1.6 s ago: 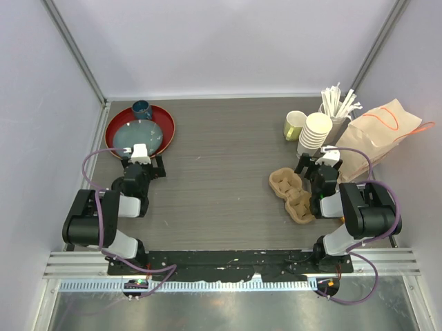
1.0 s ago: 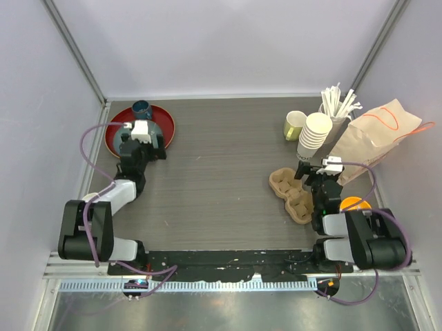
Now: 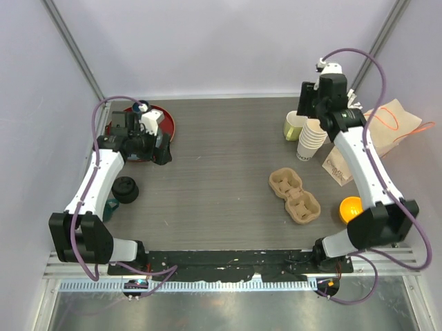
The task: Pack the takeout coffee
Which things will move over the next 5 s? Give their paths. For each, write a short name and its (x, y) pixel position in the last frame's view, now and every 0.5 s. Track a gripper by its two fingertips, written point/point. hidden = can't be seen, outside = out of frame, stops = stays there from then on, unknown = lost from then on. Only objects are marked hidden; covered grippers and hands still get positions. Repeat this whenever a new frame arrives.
white paper cup: (316, 130) (316, 130) (316, 130) (316, 129) (316, 123) hidden (200, 143) (193, 154) stops
robot's left gripper: (152, 151)/(171, 158) (152, 153)/(171, 160) (151, 153)/(170, 160) (151, 153)/(170, 160) (151, 153)/(170, 160) (147, 151)/(167, 158) (125, 152)/(148, 154) (124, 152)/(147, 154) (129, 152)/(151, 154) (132, 153)/(153, 155) (133, 153)/(154, 156)
robot's right gripper: (301, 106)/(318, 107) (303, 120)/(311, 119) (306, 123)/(307, 123) (308, 121)/(308, 121) (313, 108)/(313, 108) (260, 98)/(260, 98) (197, 150)/(197, 150) (188, 162)/(190, 155) (194, 143)/(205, 124) (287, 120)/(307, 115) (296, 126)/(304, 125)

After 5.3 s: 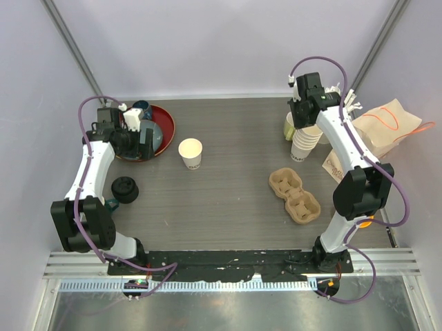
white paper cup: (309, 131) (309, 130) (305, 112) (252, 124) (228, 143) stops
robot's left gripper: (133, 153)/(154, 156) (133, 153)/(154, 156) (133, 154)/(154, 156) (132, 152)/(153, 155) (129, 154)/(151, 156) (129, 154)/(151, 156) (126, 158)/(148, 162) (116, 182)/(130, 187) (130, 180)/(136, 183) (128, 178)/(135, 179) (129, 181)/(134, 182)
robot's right gripper: (299, 127)/(300, 126) (302, 125)/(302, 124) (302, 113)/(303, 112) (239, 123)/(239, 122) (223, 147)/(224, 146) (223, 151)/(223, 148) (220, 156)/(226, 140) (225, 152)/(238, 134) (231, 160)/(245, 142) (235, 161)/(249, 144) (236, 161)/(249, 144)

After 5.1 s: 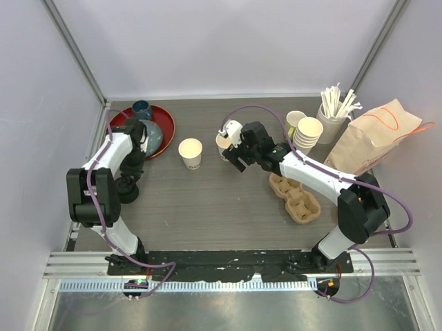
black cup lid: (124, 186) (123, 183) (125, 172) (146, 160) (176, 149) (192, 145) (191, 147) stops
robot's left gripper: (130, 182)/(134, 182) (132, 182)/(132, 182) (133, 175)/(133, 175) (172, 142)/(172, 142) (202, 142)/(202, 142) (199, 145)/(199, 145) (197, 147)/(197, 147) stops
robot's right gripper: (236, 161)/(249, 144) (236, 161)/(249, 144) (236, 161)/(250, 144) (239, 148)/(256, 133) (250, 137)/(270, 128) (252, 141)/(272, 131) stops

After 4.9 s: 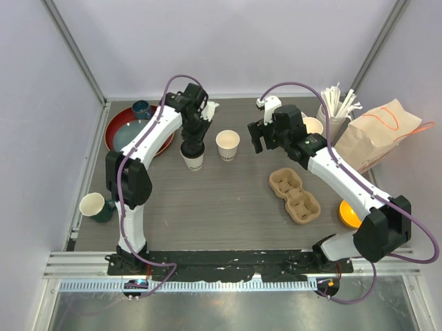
robot's left gripper: (200, 149)/(200, 149) (200, 150)/(200, 150) (198, 147)/(203, 149) (190, 133)/(198, 137) (172, 142)/(177, 142) (179, 146)/(183, 146) (184, 147)/(185, 147) (185, 146)/(186, 146) (186, 147)/(187, 146) (186, 146)/(188, 145) (182, 145)/(189, 144)
robot's right gripper: (253, 141)/(274, 131) (253, 141)/(274, 131) (253, 142)/(273, 131) (244, 130)/(264, 121) (189, 132)/(204, 122) (194, 147)/(208, 138) (194, 148)/(205, 142) (199, 145)/(205, 143) stops

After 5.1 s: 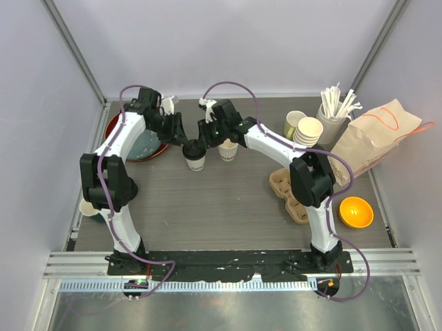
robot's left gripper: (181, 144)/(188, 143) (180, 144)/(187, 143) (179, 145)/(182, 145) (182, 149)/(185, 148) (182, 147)/(186, 146) (187, 149)/(188, 149) (189, 148)/(189, 148) (183, 145)/(186, 144) (171, 143)/(181, 143) (133, 157)/(148, 161) (122, 178)/(134, 184)
robot's right gripper: (199, 146)/(204, 144) (195, 142)/(204, 138) (198, 142)/(207, 137) (198, 140)/(205, 136) (200, 141)/(204, 138) (201, 141)/(204, 138) (203, 141)/(206, 139) (202, 142)/(206, 140) (199, 138)/(208, 131) (215, 140)/(226, 130) (228, 152)/(239, 141)

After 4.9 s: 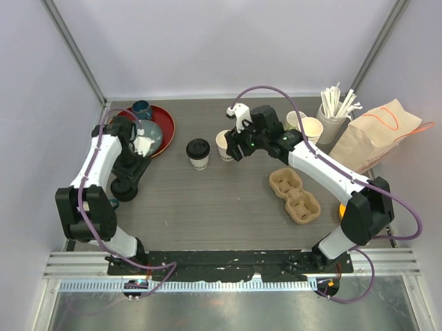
black cup lid: (124, 187) (124, 187) (124, 187) (124, 189) (124, 191) (124, 192) (124, 194) (126, 192) (127, 180) (137, 166) (158, 156)
robot's left gripper: (124, 181)/(136, 186) (114, 173)/(122, 177) (114, 171)/(121, 176) (118, 174)/(122, 177) (119, 179)/(123, 183) (119, 183)/(124, 186) (119, 187)/(120, 188) (120, 186)/(120, 186) (119, 179)/(119, 179) (133, 146)/(133, 146) (169, 130)/(169, 130)
robot's right gripper: (228, 152)/(239, 142) (231, 148)/(242, 139) (232, 148)/(243, 139) (232, 150)/(243, 141) (232, 150)/(243, 141) (232, 150)/(243, 141) (232, 151)/(242, 141) (232, 150)/(243, 141) (233, 151)/(243, 142) (240, 140)/(252, 134) (235, 130)/(245, 129)

